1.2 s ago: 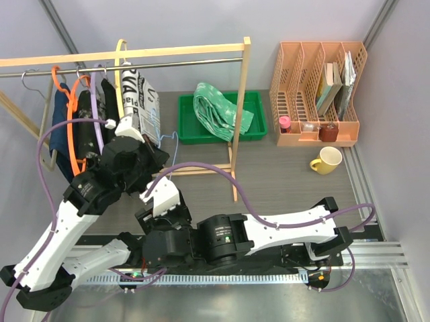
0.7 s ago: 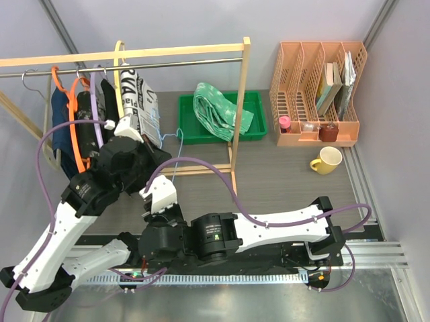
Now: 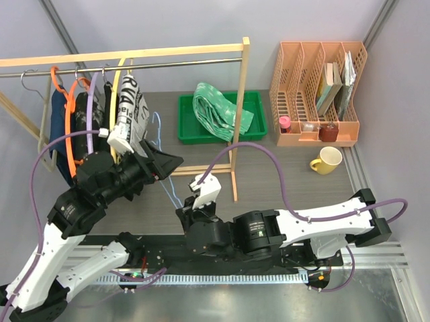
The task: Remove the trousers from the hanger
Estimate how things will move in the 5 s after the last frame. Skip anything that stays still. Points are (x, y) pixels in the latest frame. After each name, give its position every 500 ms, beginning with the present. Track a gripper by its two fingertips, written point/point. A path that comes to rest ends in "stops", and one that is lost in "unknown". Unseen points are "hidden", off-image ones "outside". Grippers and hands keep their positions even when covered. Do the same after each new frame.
light blue wire hanger: (160, 163) (188, 168) (199, 154) (209, 129) (216, 122) (209, 120) (200, 114) (197, 109) (194, 108) (207, 114) (221, 117)
newsprint trousers on yellow hanger: (130, 117) (137, 129) (138, 132) (138, 134) (138, 132) (138, 131) (138, 132) stops
robot's left gripper: (168, 162)/(182, 158) (167, 179)/(179, 183) (153, 181)/(164, 186) (150, 183)/(162, 188) (154, 181)/(165, 186) (157, 182)/(169, 186) (155, 183)/(166, 188) (152, 186)/(162, 192) (151, 188)/(161, 194) (151, 189)/(160, 195) (153, 191)/(164, 196)
robot's right gripper: (179, 210)/(179, 210) (218, 206)/(218, 206) (236, 195)/(236, 195) (252, 172)/(253, 171) (263, 169)/(263, 169) (249, 175)/(249, 175) (240, 173)/(240, 173) (228, 173)/(228, 173) (217, 173)/(217, 173) (219, 174)/(219, 174) (220, 184)/(238, 180)

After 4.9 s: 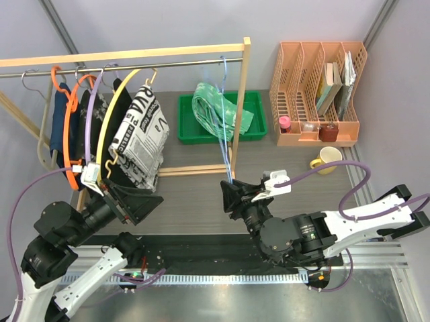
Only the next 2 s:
light blue wire hanger: (223, 121) (216, 106) (225, 111) (228, 113) (230, 115)
newsprint trousers on yellow hanger: (138, 135) (139, 135) (143, 119) (143, 129) (144, 133)
robot's left gripper: (152, 190)/(162, 196) (157, 195)/(168, 200) (180, 211)/(186, 217) (197, 212)/(197, 215) (197, 209)/(193, 214)
robot's right gripper: (223, 181)/(232, 179) (220, 197)/(247, 183) (233, 222)/(252, 209) (232, 213)/(249, 208) (249, 201)/(259, 203)

